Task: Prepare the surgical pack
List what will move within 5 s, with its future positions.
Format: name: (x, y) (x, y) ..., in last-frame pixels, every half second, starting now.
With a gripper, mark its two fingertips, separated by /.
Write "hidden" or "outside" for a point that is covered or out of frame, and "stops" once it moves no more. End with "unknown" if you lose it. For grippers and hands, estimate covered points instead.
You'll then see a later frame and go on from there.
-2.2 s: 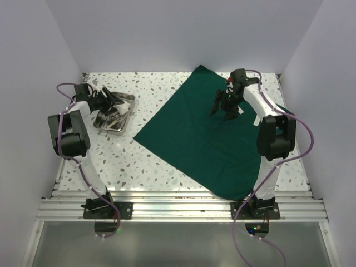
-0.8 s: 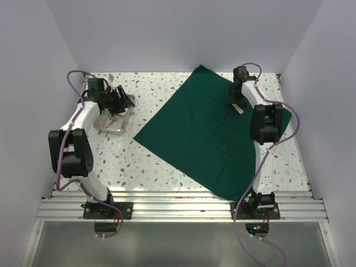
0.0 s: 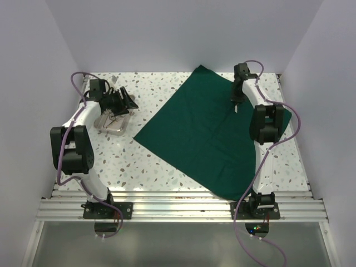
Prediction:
small white packet: (236, 107) (230, 108) (220, 109) (219, 110) (219, 110) (218, 109) (215, 108) (204, 106) (180, 104) (169, 106) (147, 111)
robot's left gripper: (129, 111)/(138, 107) (145, 110)/(154, 107) (163, 112)/(173, 111) (164, 112)/(174, 111) (164, 115)/(174, 115) (163, 116)/(173, 114) (162, 115)/(172, 114) (168, 115)/(176, 113) (175, 116)/(179, 113) (177, 112)/(179, 111) (176, 113)/(176, 113)
robot's right gripper: (235, 104)/(236, 104) (230, 104)/(230, 104) (204, 100)/(204, 100) (215, 103)/(219, 104) (219, 108)/(226, 110) (216, 109)/(220, 111) (217, 110)/(217, 110) (206, 106)/(206, 106) (180, 106)/(180, 106) (177, 108)/(177, 108) (175, 107)/(177, 110)

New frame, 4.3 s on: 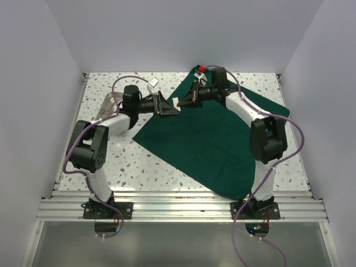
small white packet: (176, 104) (154, 110) (132, 115) (120, 119) stops
narrow white packet: hidden hidden hidden (255, 118) (255, 118) (255, 118) (251, 118) (252, 118) (252, 117) (251, 117) (246, 116)
robot's left gripper: (177, 114)/(179, 112) (178, 112)/(178, 112) (146, 106)/(146, 106) (121, 123)/(124, 121) (120, 121)/(127, 117) (122, 119)/(130, 115) (130, 118)/(138, 114) (146, 116)/(153, 113) stops
robot's right gripper: (178, 106)/(178, 106) (176, 108)/(176, 108) (197, 100)/(208, 106) (251, 115)/(258, 120) (252, 120)/(258, 123) (254, 119)/(256, 120) (253, 118)/(253, 118) (244, 112)/(247, 113) (247, 113)/(252, 115) (248, 115)/(252, 117) (250, 116)/(250, 116)

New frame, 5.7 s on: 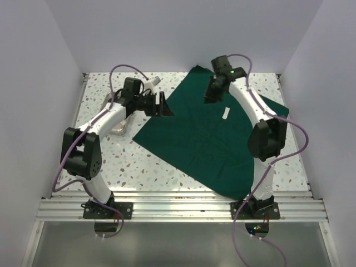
robot's left gripper: (164, 115)/(173, 115) (169, 117)/(180, 119) (168, 117)/(179, 118) (168, 119)/(179, 120) (168, 120)/(179, 121) stops
robot's right gripper: (207, 102)/(207, 102) (209, 105)/(212, 106) (218, 116)/(223, 116) (223, 111)/(227, 111) (225, 113)/(227, 113) (227, 113)/(227, 113) (225, 113)/(225, 113) (224, 111)/(225, 111) (221, 111)/(227, 113) (224, 114)/(225, 115) (224, 113)/(224, 113)

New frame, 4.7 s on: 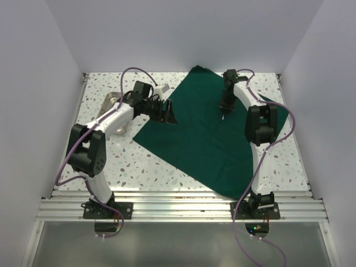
narrow white packet: (224, 115) (224, 112) (224, 112) (224, 112) (224, 112) (224, 113) (225, 114) (225, 114) (203, 114) (191, 121) (189, 123)
robot's left gripper: (167, 121)/(177, 123) (166, 121)/(177, 122) (166, 121)/(177, 122) (166, 121)/(177, 122) (166, 121)/(177, 122) (166, 121)/(176, 122) (165, 121)/(176, 122) (165, 120)/(176, 122) (169, 121)/(180, 123) (175, 115)/(187, 120) (178, 119)/(189, 124)
robot's right gripper: (224, 114)/(224, 114) (225, 111)/(225, 111) (225, 107)/(226, 107) (225, 108)/(226, 108) (223, 109)/(227, 110) (224, 113)/(226, 113) (225, 114)/(225, 114) (227, 114)/(227, 114) (206, 108)/(206, 108) (191, 122)/(191, 122) (189, 123)/(189, 123)

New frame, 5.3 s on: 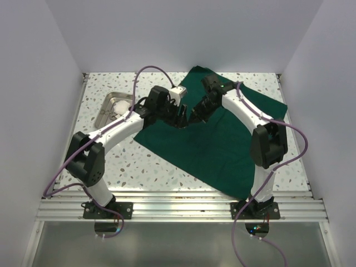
green surgical drape: (213, 129) (213, 129) (213, 129) (213, 129) (213, 129) (213, 129) (211, 129) (199, 130) stops
metal instrument tray: (115, 113) (115, 113) (115, 113) (115, 113) (115, 113) (115, 113) (115, 113) (113, 112) (106, 106) (122, 101) (157, 107)
small white packet: hidden hidden (120, 119) hidden (120, 119) (120, 119) (120, 119) (119, 118) (117, 111) (129, 109) (160, 119)
narrow white packet: (188, 123) hidden (187, 122) (169, 118) (117, 117) (120, 122) (120, 122) (119, 121) (117, 112) (129, 110) (160, 121)
robot's left gripper: (179, 120)/(188, 124) (181, 123)/(187, 127) (185, 124)/(185, 124) (167, 121)/(167, 121) (115, 113)/(115, 113) (105, 120)/(118, 114) (90, 120)/(105, 114) (97, 125)/(104, 122) (98, 123)/(98, 122) (110, 116)/(111, 116) (147, 125)/(148, 124)
robot's right gripper: (188, 123)/(188, 123) (187, 123)/(187, 123) (186, 121)/(186, 121) (184, 107)/(195, 117) (204, 121)/(215, 125) (195, 115)/(201, 117) (194, 117)/(194, 117) (181, 118)/(182, 118) (200, 100)/(201, 100) (206, 113)/(207, 113) (216, 117)/(217, 117)

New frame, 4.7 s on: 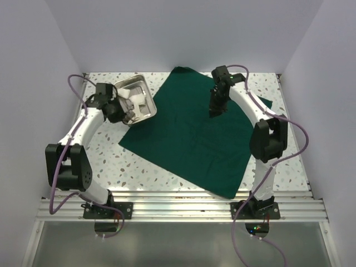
green surgical drape: (199, 130) (199, 130) (199, 130) (199, 130) (199, 130) (199, 130) (196, 131) (193, 133) (189, 131) (186, 130) (180, 129)
metal instrument tray: (134, 100) (169, 111) (184, 117) (198, 123) (199, 124) (199, 124) (197, 126) (195, 128) (191, 126) (188, 124) (184, 123)
small white packet: (137, 110) (173, 124) (188, 130) (203, 136) (205, 136) (205, 136) (204, 137) (204, 138) (201, 135) (199, 133) (198, 130)
narrow white packet: (137, 112) (173, 127) (188, 132) (203, 137) (204, 138) (204, 138) (204, 139) (204, 140) (201, 138) (199, 135) (199, 132)
robot's left gripper: (124, 118)/(125, 118) (157, 129)/(158, 128) (184, 134)/(184, 134) (187, 140)/(188, 139) (179, 138)/(193, 135) (155, 121)/(162, 119) (149, 130)/(151, 130) (145, 159)/(147, 157) (140, 136)/(144, 135) (149, 118)/(151, 117) (144, 133)/(145, 132)
robot's right gripper: (211, 116)/(211, 116) (219, 119)/(219, 120) (230, 127)/(231, 127) (230, 127)/(231, 127) (230, 128)/(231, 128) (227, 130)/(232, 131) (227, 142)/(227, 142) (218, 134)/(218, 134) (217, 127)/(218, 127) (223, 143)/(228, 144) (222, 143)/(224, 143)

